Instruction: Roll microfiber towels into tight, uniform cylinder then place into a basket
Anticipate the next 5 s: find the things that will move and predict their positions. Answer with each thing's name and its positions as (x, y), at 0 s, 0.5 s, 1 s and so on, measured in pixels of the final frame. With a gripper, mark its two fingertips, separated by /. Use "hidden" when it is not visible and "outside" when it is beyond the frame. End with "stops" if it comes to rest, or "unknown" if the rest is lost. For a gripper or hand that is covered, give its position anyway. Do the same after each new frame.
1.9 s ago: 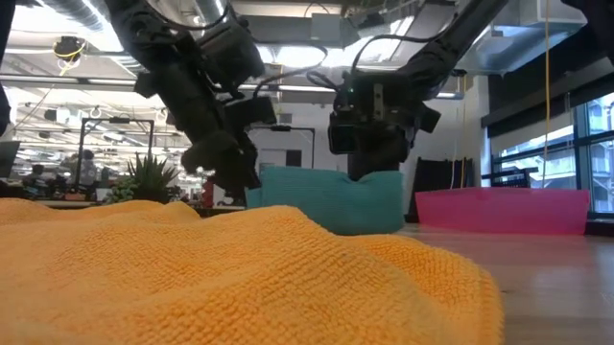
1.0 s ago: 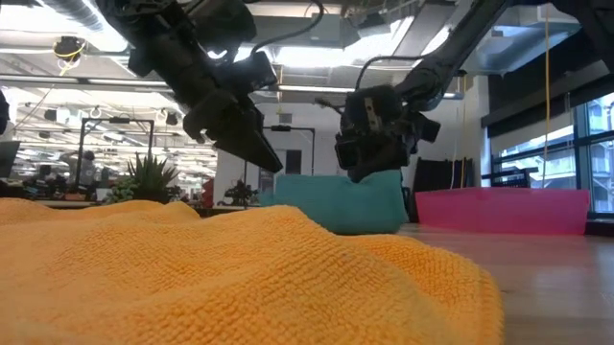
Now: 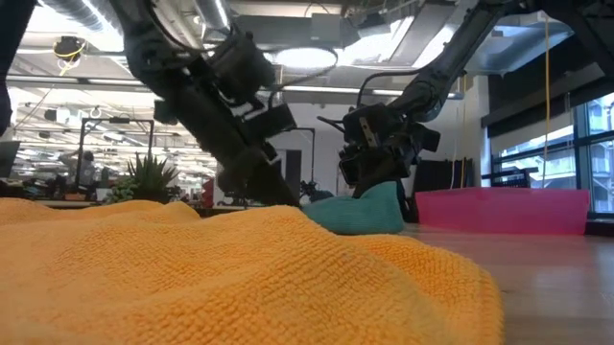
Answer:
robot's left gripper: (300, 211)/(299, 214) (297, 226)/(297, 228) (295, 229)/(295, 231) (293, 231)/(292, 232) (292, 232)/(291, 233) (292, 231)/(291, 233) (291, 221)/(291, 222) (275, 168)/(274, 168) (295, 211)/(294, 213) (291, 232)/(290, 234) (294, 230)/(293, 232)
robot's right gripper: (356, 196)/(356, 196) (352, 193)/(355, 199) (350, 185)/(355, 197) (344, 147)/(346, 156) (351, 202)/(352, 207) (356, 226)/(358, 229) (358, 228)/(360, 231) (359, 229)/(360, 231) (358, 228)/(359, 231) (355, 201)/(356, 204) (365, 171)/(365, 175)

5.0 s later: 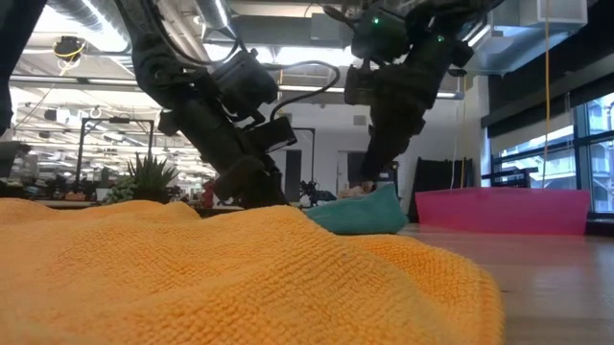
robot's left gripper: (294, 230)/(293, 232) (301, 224)/(300, 226) (302, 223)/(302, 224) (303, 222)/(302, 223) stops
robot's right gripper: (365, 171)/(365, 175) (383, 146)/(380, 150) (384, 143)/(380, 146) (383, 137)/(378, 142) (389, 136)/(382, 143) (389, 158)/(376, 162) (364, 190)/(356, 184) (355, 215)/(349, 208) (349, 239)/(344, 233) (347, 235)/(346, 231) (349, 236)/(350, 234)

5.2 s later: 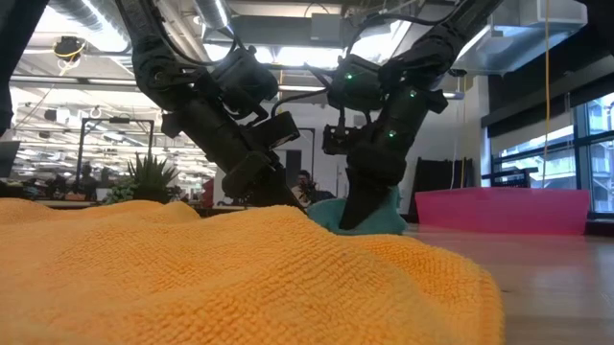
robot's left gripper: (306, 218)/(305, 220) (307, 218)/(306, 219) (308, 216)/(308, 218) (307, 217)/(308, 218) (307, 214)/(309, 214) (306, 216)/(307, 216) (306, 216)/(307, 216) (306, 216)/(307, 216) (306, 216)/(307, 216) (307, 206)/(309, 205) (281, 146)/(282, 143)

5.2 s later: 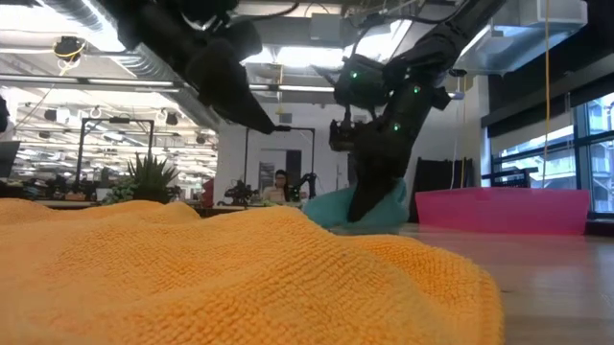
teal microfiber towel: (354, 205) (372, 160) (418, 164) (465, 169) (476, 176) (470, 189) hidden hidden hidden hidden hidden
robot's right gripper: (350, 219)/(350, 219) (374, 156)/(374, 156) (425, 130)/(426, 130) (465, 173)/(467, 173) (471, 183)/(473, 183) (469, 199)/(473, 199) (454, 215)/(457, 215) (443, 217)/(447, 217) (440, 216)/(448, 217) (427, 211)/(445, 215) (424, 200)/(442, 204)

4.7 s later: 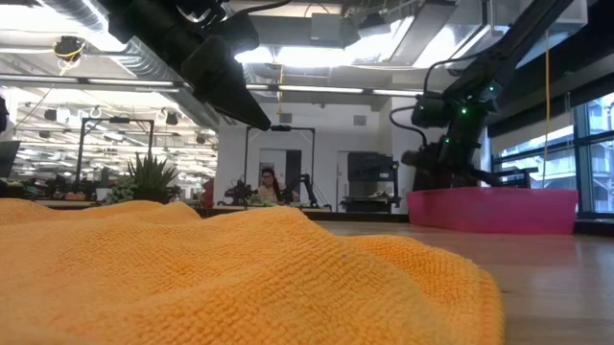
orange microfiber towel: (228, 276) (228, 276) (228, 276) (228, 276) (228, 276) (228, 276) (228, 276) (228, 276) (216, 268) (181, 242) (189, 214)
robot's left gripper: (267, 128)/(268, 125) (267, 128)/(268, 125) (267, 128)/(267, 126) (223, 152)/(224, 146) (140, 165)/(142, 151) (137, 203)/(142, 195) (141, 216)/(145, 208) (150, 212)/(150, 212) (168, 176)/(168, 176) (187, 110)/(187, 110) (197, 81)/(197, 81)
robot's right gripper: (424, 207)/(443, 211) (425, 201)/(443, 204) (428, 159)/(446, 163) (396, 123)/(408, 130) (391, 77)/(393, 91) (396, 59)/(395, 77) (394, 62)/(396, 78) (394, 63)/(396, 79) (394, 63)/(395, 79) (394, 63)/(396, 79) (387, 63)/(389, 79)

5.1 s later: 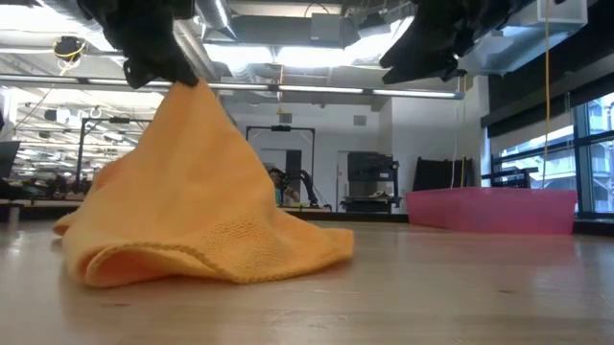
orange microfiber towel: (190, 211) (189, 211) (177, 197) (173, 216) (173, 216) (172, 216) (170, 216) stops
robot's left gripper: (194, 85)/(194, 85) (186, 87)/(186, 87) (147, 50)/(147, 50) (132, 105)/(132, 105) stops
robot's right gripper: (382, 65)/(384, 81) (347, 73)/(342, 88) (297, 64)/(286, 82) (345, 150)/(328, 168) (372, 191)/(376, 226) (331, 209)/(346, 246) (330, 211)/(338, 237) (335, 224)/(339, 236) (333, 220)/(341, 243) (318, 230)/(323, 247) (326, 237)/(326, 238)

